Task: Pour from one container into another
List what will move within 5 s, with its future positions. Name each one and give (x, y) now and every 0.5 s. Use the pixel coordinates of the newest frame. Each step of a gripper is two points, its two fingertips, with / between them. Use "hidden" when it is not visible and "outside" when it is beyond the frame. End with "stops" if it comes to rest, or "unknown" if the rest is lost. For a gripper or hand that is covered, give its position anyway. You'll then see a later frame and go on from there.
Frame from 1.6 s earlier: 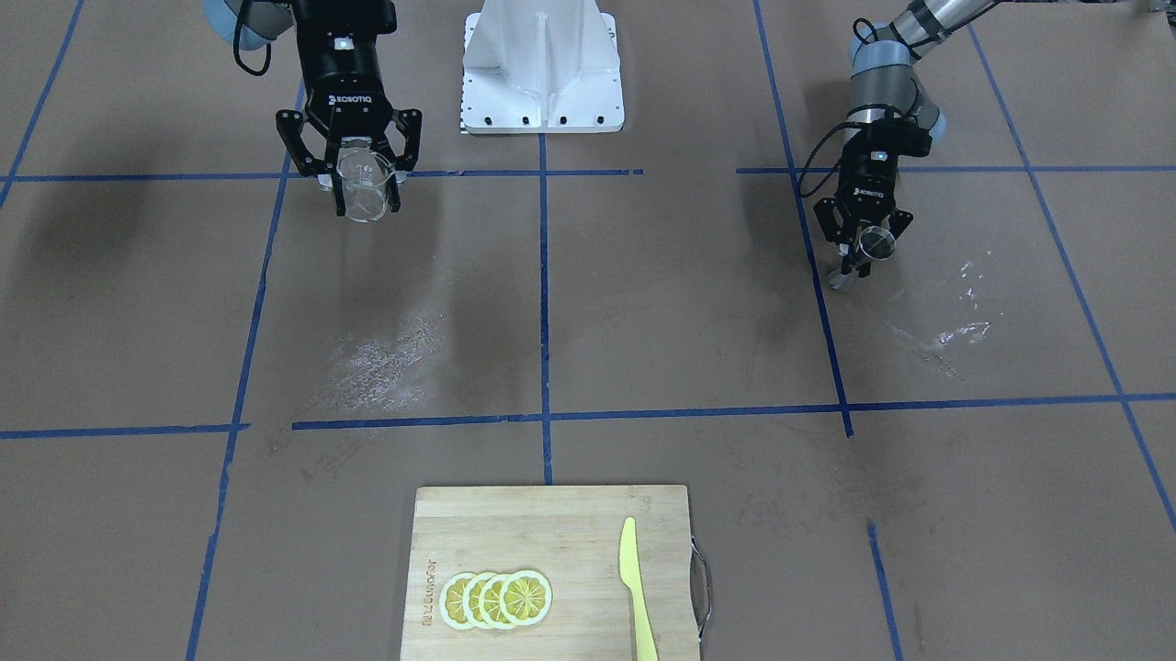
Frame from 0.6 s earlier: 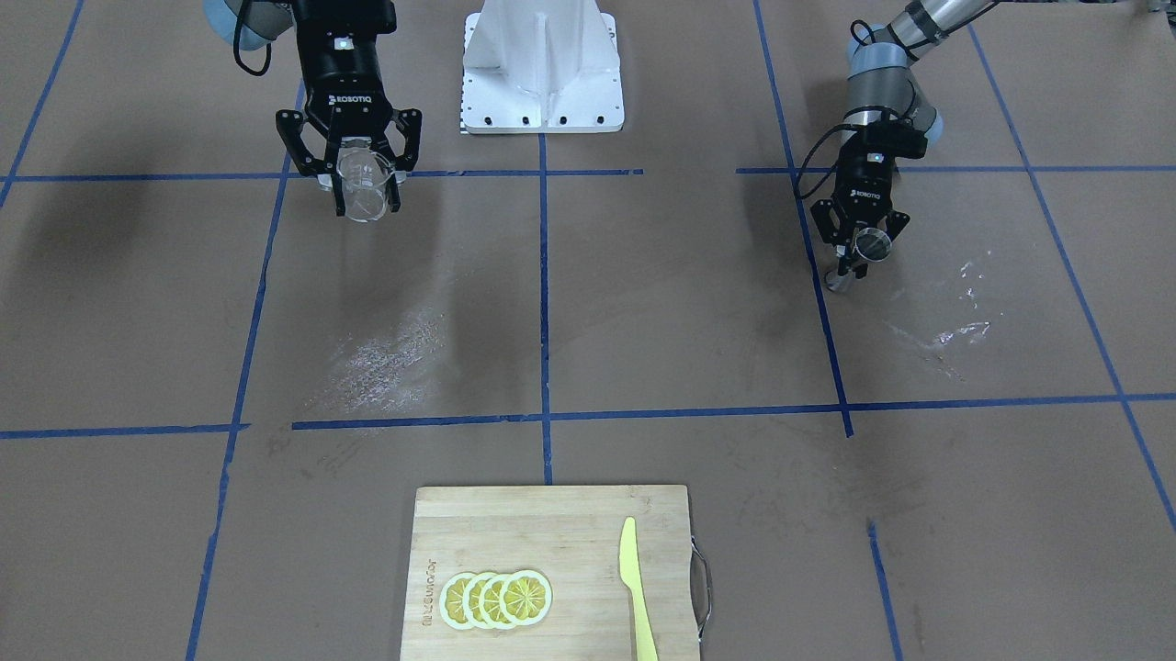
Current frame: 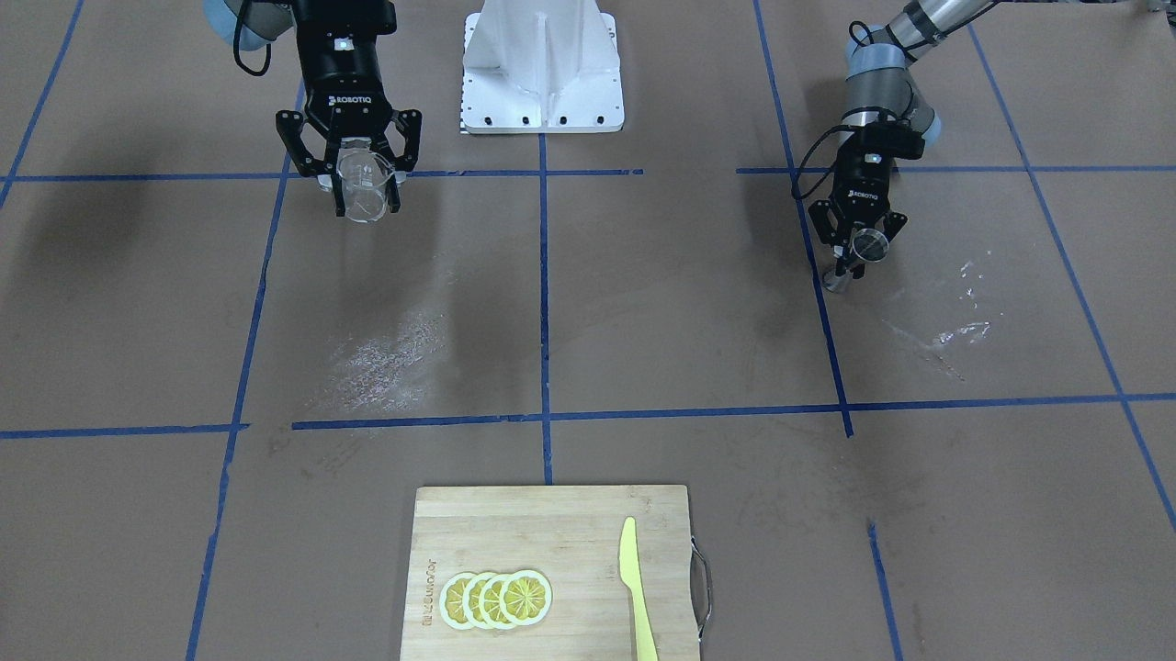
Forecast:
robot's left gripper: (857, 278)/(843, 276) (855, 279)/(841, 277) (857, 280)/(839, 277) (874, 277)/(829, 270) (886, 268)/(825, 258) (896, 257)/(834, 246) (921, 236)/(856, 221) (939, 235)/(869, 211) (1002, 279)/(921, 252) (1173, 305)/(1076, 274) outside

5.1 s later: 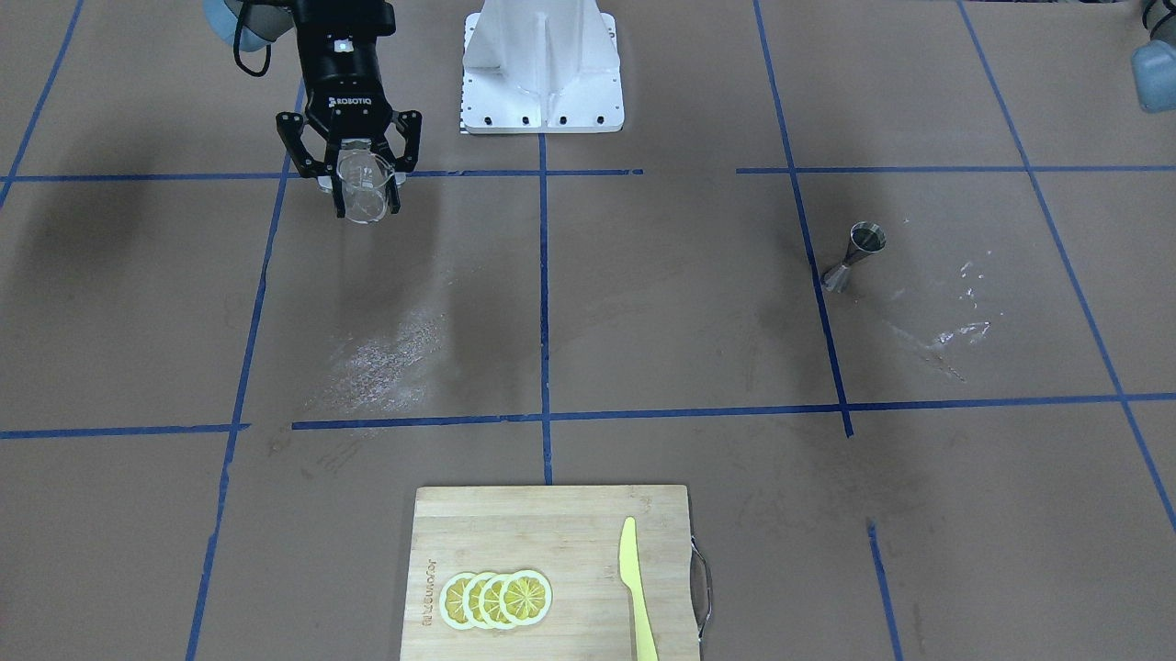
clear glass measuring cup: (364, 187) (364, 187) (365, 187) (359, 192) (317, 221) (274, 251) (242, 265) (233, 270) stops
robot's right gripper: (393, 210)/(346, 214) (393, 211)/(346, 214) (394, 210)/(347, 214) (396, 209)/(349, 213) (359, 235)/(315, 243) (296, 276)/(255, 282) (264, 284)/(224, 289) (247, 291)/(208, 296) (247, 292)/(210, 297) (254, 291)/(215, 296) (271, 280)/(201, 290)

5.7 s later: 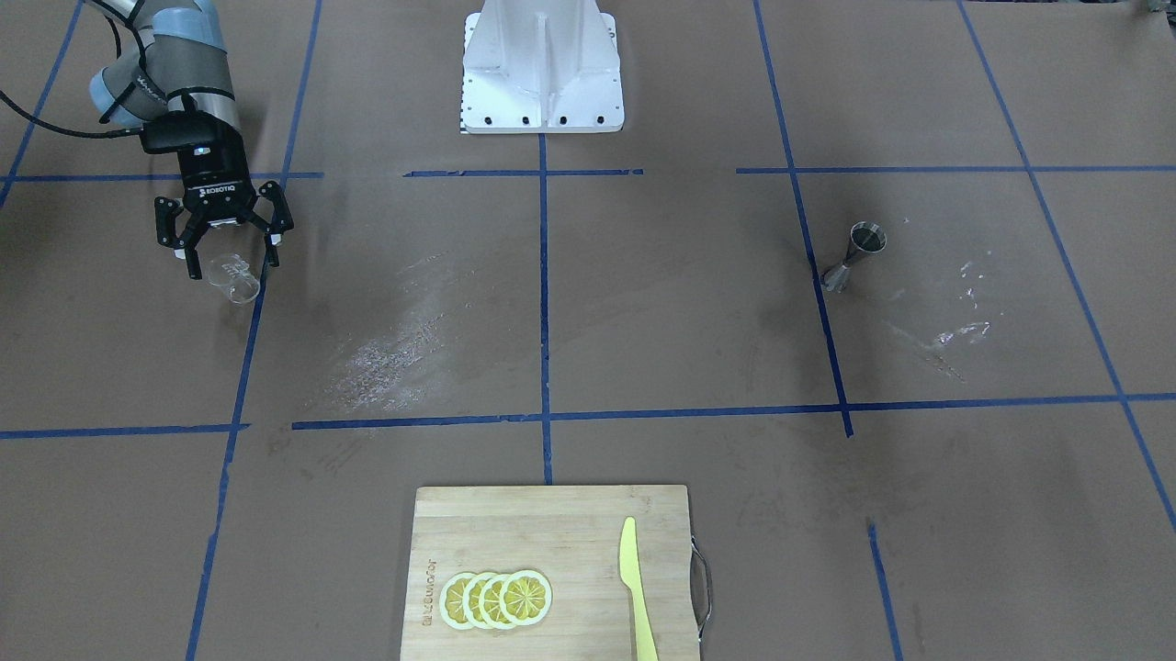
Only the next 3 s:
robot's right gripper: (268, 267)/(194, 279) (224, 303)/(145, 317) (81, 338)/outside outside outside outside outside

